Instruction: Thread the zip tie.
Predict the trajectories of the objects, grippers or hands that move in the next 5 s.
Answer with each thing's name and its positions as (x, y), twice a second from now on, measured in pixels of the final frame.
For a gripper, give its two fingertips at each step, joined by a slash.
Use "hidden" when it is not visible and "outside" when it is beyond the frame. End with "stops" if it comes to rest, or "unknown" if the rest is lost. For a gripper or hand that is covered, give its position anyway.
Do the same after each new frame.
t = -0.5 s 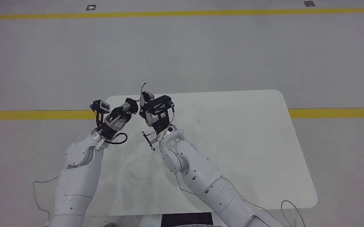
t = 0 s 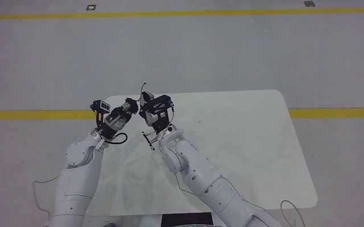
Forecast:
long thin black zip tie: (141, 92) (140, 93) (140, 94) (141, 94) (140, 94) (135, 92) (130, 88) stops
robot's right gripper: (140, 93)/(140, 93) (138, 95)/(138, 95) (138, 97)/(138, 97) (139, 98)/(139, 98) (138, 99)/(164, 90) (140, 100)/(174, 92) (141, 104)/(177, 89) (140, 106)/(174, 90) (135, 107)/(168, 90) (136, 101)/(152, 92) (133, 102)/(150, 92)

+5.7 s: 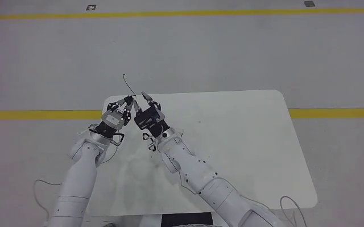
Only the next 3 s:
long thin black zip tie: (129, 87) (127, 92) (138, 96) (145, 101) (146, 102) (146, 103) (146, 107)
robot's left gripper: (132, 96)/(132, 96) (132, 96)/(132, 96) (132, 96)/(132, 96) (132, 96)/(132, 96) (132, 96)/(132, 96) (132, 96)/(132, 96) (131, 104)/(131, 104)
robot's right gripper: (131, 99)/(143, 92) (137, 96)/(137, 96) (147, 99)/(147, 99) (158, 103)/(158, 103) (169, 102)/(177, 99) (174, 107)/(205, 98) (194, 97)/(217, 95)

